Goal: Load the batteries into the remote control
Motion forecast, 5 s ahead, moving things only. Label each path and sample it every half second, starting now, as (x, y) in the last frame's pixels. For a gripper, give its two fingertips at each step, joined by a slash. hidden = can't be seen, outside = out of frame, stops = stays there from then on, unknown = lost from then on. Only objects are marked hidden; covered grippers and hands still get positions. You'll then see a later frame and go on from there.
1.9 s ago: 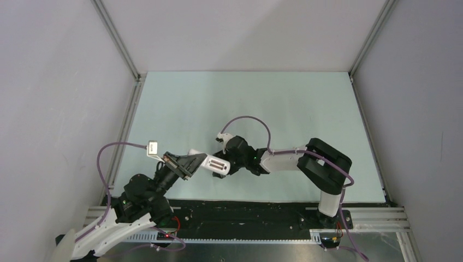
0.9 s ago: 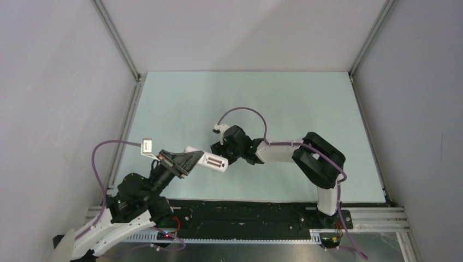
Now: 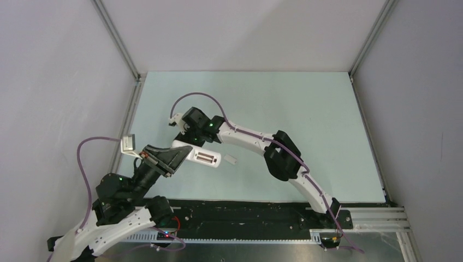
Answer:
white remote control: (196, 153) (194, 153) (194, 153) (194, 153) (191, 153) (189, 155) (198, 161) (212, 169) (218, 177) (220, 185) (222, 188)
orange battery: hidden hidden hidden hidden hidden (205, 131) (225, 149) (250, 180) (260, 207) (261, 212) (253, 193)
robot's left gripper: (191, 145)/(191, 145) (188, 144)/(188, 144) (188, 144)/(189, 144) (189, 144)/(189, 144) (187, 144)/(188, 145) (183, 145)/(183, 146) (185, 150)/(185, 151) (209, 161)/(210, 163) (217, 168)/(217, 170) (220, 175)/(219, 178) (215, 182)/(214, 186)
robot's right gripper: (186, 155)/(193, 144) (172, 168)/(180, 155) (169, 165)/(177, 152) (169, 163)/(173, 157) (172, 162)/(172, 162) (197, 146)/(197, 146) (240, 141)/(240, 141) (264, 174)/(264, 174) (260, 211)/(260, 211) (266, 216)/(266, 216) (253, 194)/(253, 194)

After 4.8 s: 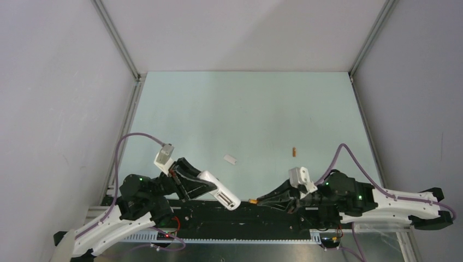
white remote control: (219, 190) (227, 184) (228, 178) (227, 171) stops
orange battery: (254, 201) (251, 179) (256, 184) (269, 203) (296, 216) (296, 216) (296, 216) (295, 217) (294, 219) (285, 209) (273, 185)
robot's left gripper: (218, 181)/(217, 184) (221, 174)/(220, 177) (225, 166)/(225, 166) (225, 162)/(224, 162) (223, 162)/(222, 162) (224, 165)/(224, 164) (224, 165)/(224, 165) (224, 165)/(224, 165) (223, 164)/(223, 164) stops
robot's right gripper: (255, 201)/(255, 201) (253, 176)/(253, 176) (257, 172)/(257, 172) (241, 177)/(241, 177) (261, 165)/(261, 165) (282, 195)/(293, 195) (289, 209)/(297, 211) (291, 211)/(297, 212) (292, 214)/(295, 214) (287, 213)/(287, 213) (272, 174)/(272, 174)

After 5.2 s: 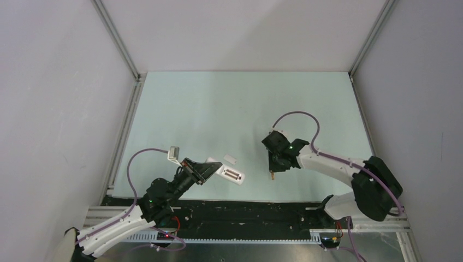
robot's right gripper: (272, 170)/(272, 170) (268, 172)/(276, 171) (266, 175)/(276, 174) (269, 178)/(275, 178) (264, 177)/(276, 177) (264, 175)/(278, 176) (261, 181)/(275, 182) (251, 174)/(265, 176) (253, 169)/(266, 168) (266, 173)/(281, 171) (267, 174)/(276, 172)

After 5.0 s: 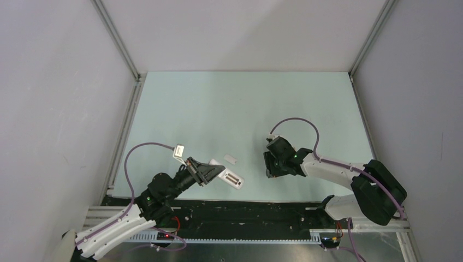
orange battery: (273, 176) hidden hidden hidden hidden hidden hidden (241, 163) (234, 171) (231, 176) (231, 176)
robot's right gripper: (267, 174)/(276, 172) (265, 180)/(271, 178) (266, 181)/(272, 180) (267, 182)/(272, 181) (268, 182)/(272, 181) (270, 181)/(271, 181) (265, 173)/(266, 173) (244, 167)/(245, 167) (240, 176)/(241, 175) (236, 180)/(236, 179) (236, 181)/(237, 180)

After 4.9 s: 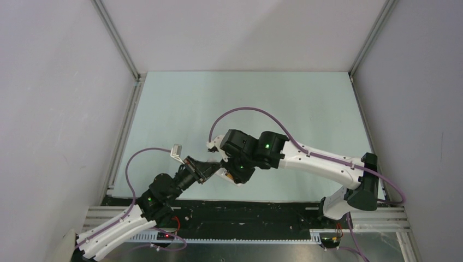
robot's right gripper: (236, 181)/(237, 180) (237, 181)/(237, 180) (235, 184)/(239, 178) (232, 182)/(237, 175) (226, 177)/(234, 166) (233, 158)/(237, 154) (240, 173)/(240, 173) (240, 179)/(240, 179) stops

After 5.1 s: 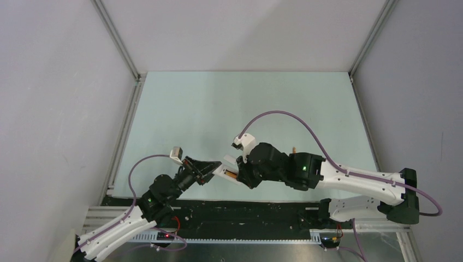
robot's right gripper: (237, 178)/(237, 178) (236, 177)/(236, 177) (236, 177)/(236, 177) (233, 179)/(233, 179) (231, 179)/(231, 179) (227, 178)/(227, 177) (233, 174)/(235, 172) (236, 176)/(239, 172) (228, 173)/(232, 169) (227, 175)/(229, 172) (228, 177)/(230, 174)

